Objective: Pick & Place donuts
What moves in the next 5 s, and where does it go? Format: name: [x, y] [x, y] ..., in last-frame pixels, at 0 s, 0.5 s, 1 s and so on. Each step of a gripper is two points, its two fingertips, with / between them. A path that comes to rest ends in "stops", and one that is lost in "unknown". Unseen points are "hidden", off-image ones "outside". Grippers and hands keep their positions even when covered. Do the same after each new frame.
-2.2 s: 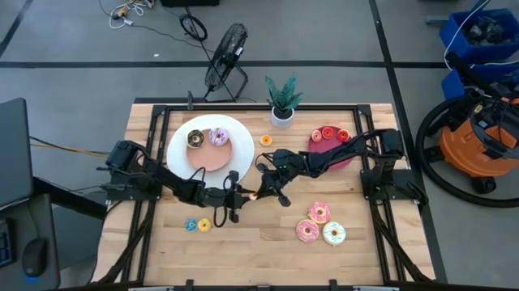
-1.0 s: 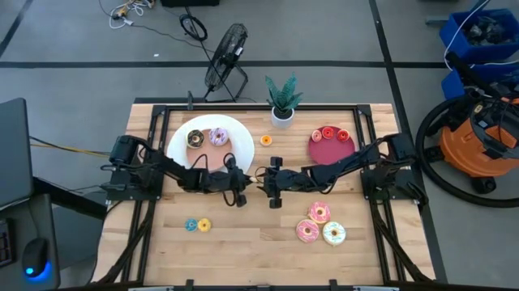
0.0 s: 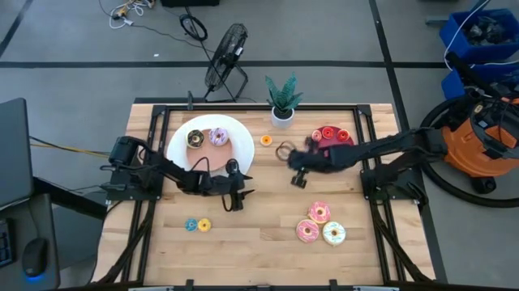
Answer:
robot's right gripper: [293, 161]/[294, 161] [317, 151]/[317, 150] [320, 147]/[320, 147] [323, 144]/[322, 144] [319, 145]/[319, 145] [317, 145]/[317, 144] [314, 144]/[310, 144] [312, 143]/[301, 141] [308, 142]/[297, 139] [312, 141]/[302, 139] [314, 140]/[305, 137]

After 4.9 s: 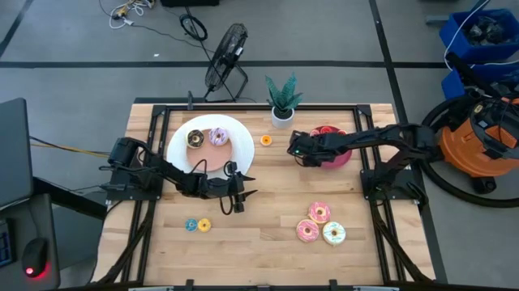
small chocolate sprinkle donut: hidden hidden hidden hidden hidden [281, 185] [279, 189] [278, 191] [278, 182] [279, 173] [279, 171]
robot's left gripper: [255, 179]/[257, 190] [255, 179]/[257, 190] [255, 180]/[257, 191] [255, 181]/[257, 191] [256, 182]/[257, 193] [266, 177]/[266, 188] [277, 183]/[276, 194] [278, 189]/[277, 193] [278, 185]/[278, 186] [276, 172]/[276, 172] [276, 169]/[276, 170]
robot's right gripper: [314, 139]/[304, 136] [314, 147]/[310, 139] [320, 150]/[320, 145] [320, 150]/[320, 146] [319, 150]/[319, 150] [286, 183]/[286, 183] [283, 192]/[283, 192] [282, 191]/[282, 191] [287, 183]/[284, 174] [283, 185]/[281, 169] [279, 176]/[279, 168]

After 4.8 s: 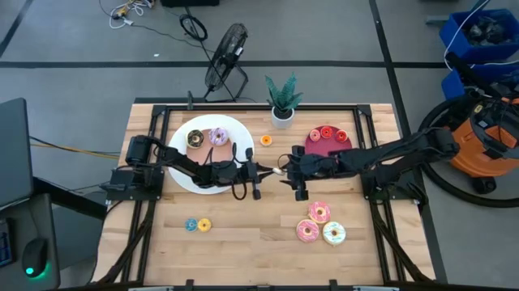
small chocolate sprinkle donut: [278, 171] [281, 171] hidden hidden hidden hidden hidden hidden hidden hidden [345, 146]
robot's left gripper: [276, 170]/[276, 170] [275, 169]/[276, 173] [263, 175]/[265, 187] [257, 180]/[259, 189] stops
robot's right gripper: [280, 181]/[280, 169] [284, 174]/[284, 172] [322, 155]/[323, 154] [336, 154]/[337, 153] [340, 144]/[340, 143] [336, 146]/[337, 145] [338, 149]/[339, 149] [336, 147]/[337, 147] [335, 149]/[339, 148] [344, 147]/[351, 144] [335, 138]/[342, 134]

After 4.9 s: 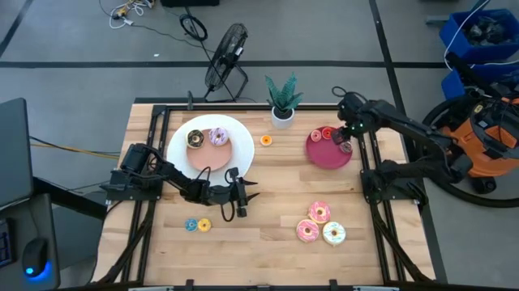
large pink frosted donut: [319, 212] [319, 212] [319, 212] [319, 212] [312, 205] [299, 184] [293, 179] [289, 178] [286, 177] hidden hidden
robot's left gripper: [258, 183]/[259, 193] [257, 183]/[259, 193] [257, 176]/[259, 185] [257, 175]/[259, 184] [260, 179]/[262, 188] [277, 175]/[278, 189] [283, 169]/[285, 182] [289, 173]/[291, 183] [272, 173]/[272, 174] [205, 157]/[205, 157] [191, 157]/[192, 157]
robot's right gripper: [342, 137]/[350, 134] [313, 175]/[317, 168] [323, 202]/[327, 194] [319, 211]/[322, 198] [313, 202]/[314, 198] [299, 179]/[300, 177] [293, 177]/[294, 175] [293, 176]/[294, 174] [291, 185]/[296, 172] [293, 186]/[299, 172] [295, 191]/[299, 178]

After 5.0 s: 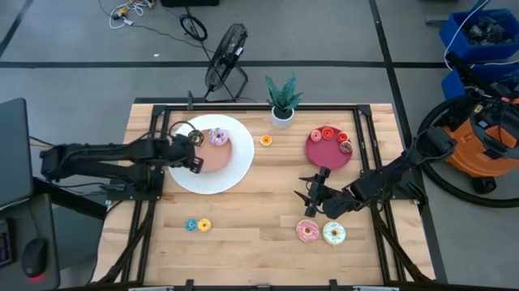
large pink frosted donut: hidden hidden [194, 152] [200, 154] [207, 156] [212, 157] [212, 157] [225, 161] [232, 172] [232, 180] [234, 175]
robot's left gripper: [191, 157]/[192, 157] [190, 156]/[191, 156] [194, 156]/[195, 156] [193, 153]/[197, 154] [194, 143]/[202, 147] [213, 156]/[218, 162] [215, 159]/[217, 162] [223, 157]/[223, 157] [230, 178]/[230, 178] [229, 182]/[229, 182] [232, 176]/[231, 179]
robot's right gripper: [295, 191]/[299, 178] [295, 190]/[299, 179] [295, 190]/[299, 179] [295, 190]/[299, 179] [295, 190]/[299, 179] [294, 188]/[298, 177] [294, 188]/[298, 177] [287, 190]/[290, 178] [251, 188]/[249, 175] [241, 188]/[237, 178] [240, 181]/[240, 181]

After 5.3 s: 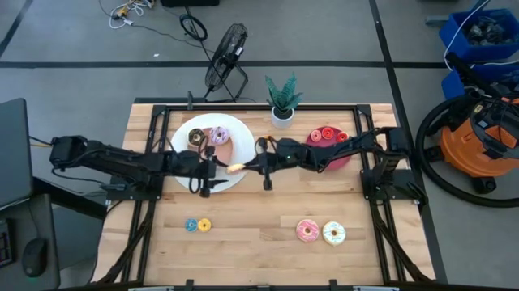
large pink frosted donut: [236, 168] [235, 162] [234, 165] hidden [192, 151] stops
robot's left gripper: [230, 167]/[228, 180] [231, 159]/[234, 173] [228, 166]/[229, 167] [194, 157]/[195, 158] [196, 154]/[197, 154] [193, 154]/[196, 154] [180, 145]/[190, 149] [198, 151]/[204, 158] [217, 174]/[219, 184] [232, 185]/[234, 194] [243, 198]/[245, 208]
robot's right gripper: [242, 168]/[242, 167] [242, 163]/[242, 163] [245, 168]/[245, 163] [250, 181]/[248, 168] [251, 182]/[250, 171] [252, 182]/[250, 173] [252, 184]/[251, 175] [268, 174]/[268, 166] [295, 211]/[294, 203] [313, 224]/[312, 209] [335, 237]/[335, 222]

